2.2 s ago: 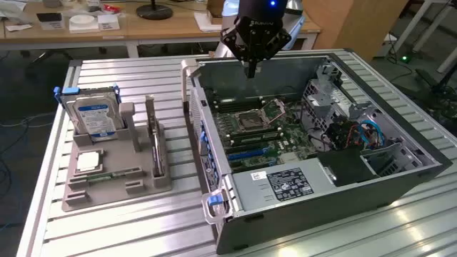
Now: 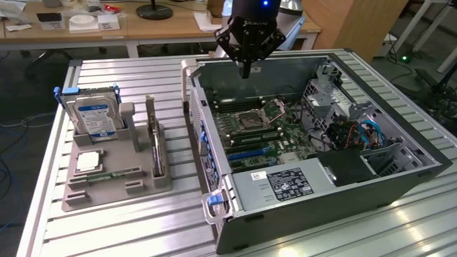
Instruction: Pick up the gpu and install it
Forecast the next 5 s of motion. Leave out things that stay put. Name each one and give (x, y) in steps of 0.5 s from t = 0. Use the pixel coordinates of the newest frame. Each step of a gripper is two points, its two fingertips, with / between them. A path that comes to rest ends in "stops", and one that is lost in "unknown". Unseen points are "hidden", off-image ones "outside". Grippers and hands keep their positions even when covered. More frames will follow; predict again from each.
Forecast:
gripper: (244, 76)/(243, 76) (240, 76)/(240, 76) (237, 76)/(236, 76) (234, 76)/(234, 76) (232, 77)/(231, 77) (229, 77)/(229, 77) (227, 77)/(227, 77) (225, 77)/(225, 77) (222, 77)/(222, 77) (220, 78)/(219, 78) (217, 78)/(217, 78)

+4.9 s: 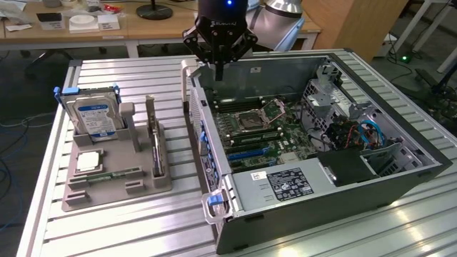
gripper: (217, 78)/(217, 78) (215, 78)/(214, 78) (212, 78)/(212, 78) (210, 79)/(209, 79) (207, 79)/(207, 79) (203, 79)/(203, 79) (199, 80)/(199, 80) (192, 80)/(192, 80) (186, 81)/(185, 81) (178, 82)/(178, 82) (172, 82)/(171, 82)

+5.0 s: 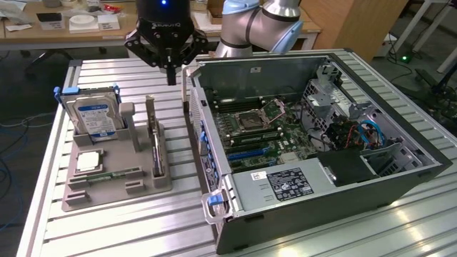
gripper: (172, 82)/(171, 82) (167, 83)/(166, 83) (163, 83)/(163, 83) (157, 84)/(156, 84) (150, 85)/(150, 85) (145, 85)/(144, 85) (145, 85)/(144, 85) (145, 85)/(144, 85) (145, 85)/(144, 85) (150, 85)/(139, 86) (157, 83)/(132, 86)

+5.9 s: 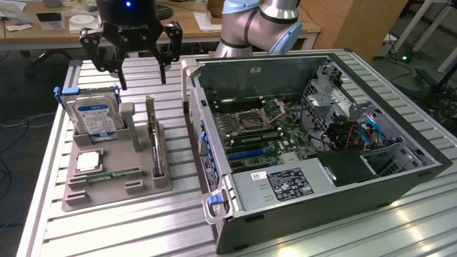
gripper: (161, 82)/(126, 87) (162, 86)/(126, 92) (162, 91)/(127, 97) (163, 95)/(128, 100) (163, 97)/(129, 103) (164, 99)/(130, 105) (164, 102)/(131, 107) (165, 104)/(132, 109) (166, 106)/(133, 111) (166, 107)/(133, 113) (167, 109)/(134, 115)

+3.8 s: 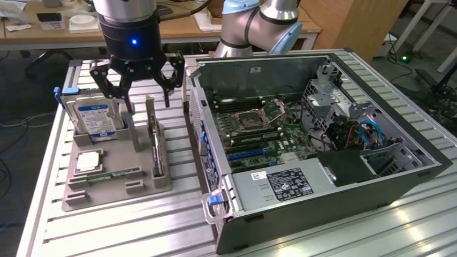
gripper: (165, 105)/(132, 111) (166, 107)/(133, 112) (167, 108)/(134, 114) (167, 110)/(134, 116) (167, 112)/(134, 117) (166, 115)/(133, 121) (165, 119)/(134, 124) (166, 122)/(134, 127) (166, 125)/(135, 130) (166, 128)/(136, 134) (167, 131)/(137, 136)

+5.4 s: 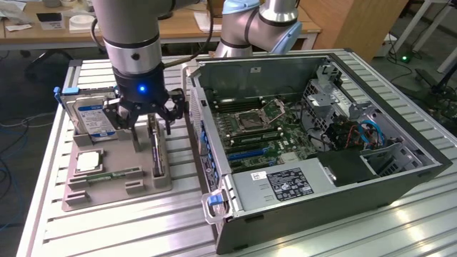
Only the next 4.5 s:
gripper: (167, 133)/(137, 138) (167, 135)/(138, 140) (167, 137)/(139, 142) (168, 140)/(139, 145) (168, 142)/(140, 148) (168, 144)/(140, 150) (168, 146)/(140, 152) (168, 148)/(141, 153) (169, 150)/(141, 156) (169, 152)/(142, 157)

